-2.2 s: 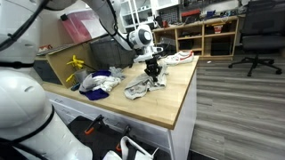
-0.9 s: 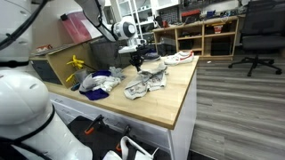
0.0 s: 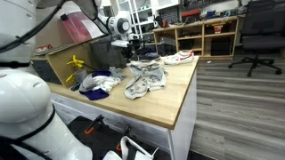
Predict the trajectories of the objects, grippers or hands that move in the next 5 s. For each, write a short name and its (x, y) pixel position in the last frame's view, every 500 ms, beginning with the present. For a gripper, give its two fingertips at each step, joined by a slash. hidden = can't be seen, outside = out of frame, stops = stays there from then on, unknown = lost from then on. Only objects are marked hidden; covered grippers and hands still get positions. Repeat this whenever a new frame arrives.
gripper: (129, 63)/(129, 63) (128, 62)/(128, 62) (124, 63)/(123, 63) (118, 63)/(118, 62) (125, 61)/(120, 59) (137, 63)/(127, 62) (147, 69)/(136, 70) (149, 77)/(139, 80) (148, 85)/(145, 86) (149, 89)/(148, 89) (149, 91)/(149, 91)

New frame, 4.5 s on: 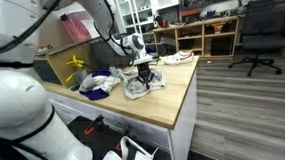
gripper: (148, 89)/(148, 89) (149, 91)/(149, 91) (153, 95)/(153, 95) (163, 106)/(163, 106) (163, 104)/(163, 104) (158, 86)/(158, 86) (154, 80)/(149, 81) (153, 80)/(147, 81) (157, 79)/(146, 80) (165, 75)/(152, 78) (173, 77)/(160, 80)

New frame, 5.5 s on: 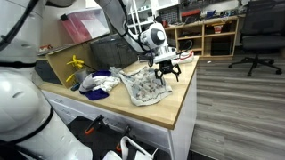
patterned snowman cloth: (145, 86) (145, 86) (145, 86) (146, 86) (147, 85) (149, 85) (154, 81) stops
gripper: (177, 81)/(164, 84) (179, 85)/(165, 88) (179, 85)/(166, 88) (178, 86)/(172, 87) (176, 86)/(176, 86) (181, 77)/(181, 77) (189, 68)/(189, 68) (195, 65)/(190, 67) (189, 65)/(177, 69) (175, 76)/(162, 79) (161, 84)/(155, 85)

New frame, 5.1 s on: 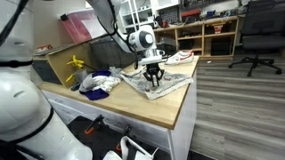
patterned snowman cloth: (155, 82) (155, 82) (156, 83) (157, 86) (158, 91) (159, 94) stops
gripper: (159, 86)/(154, 86) (154, 91)/(154, 91) (155, 92)/(155, 92) (159, 98)/(158, 98) (166, 110)/(166, 110) (173, 108)/(165, 109) (169, 89)/(154, 91) (154, 79)/(142, 79) (150, 78)/(138, 76) (146, 81)/(136, 78) (144, 84)/(134, 81)

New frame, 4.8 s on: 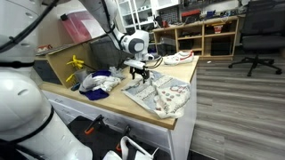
gripper: (144, 83)/(134, 79) (142, 84)/(137, 82) (140, 83)/(139, 83) (142, 84)/(137, 82) (144, 83)/(134, 79) (139, 83)/(131, 79) (139, 84)/(133, 80) (140, 84)/(138, 83) (139, 85)/(138, 84) (138, 84)/(138, 84) (139, 84)/(136, 82)

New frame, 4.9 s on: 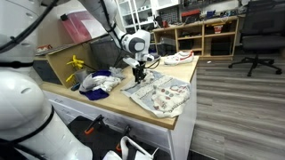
gripper: (139, 84)/(137, 82) (135, 85)/(135, 85) (134, 86)/(134, 86) (132, 79)/(132, 79) (127, 75)/(127, 75) (119, 77)/(119, 76) (121, 83)/(118, 80) (135, 80)/(127, 76) (155, 74)/(145, 71) (166, 65)/(153, 65) (166, 52)/(152, 54)

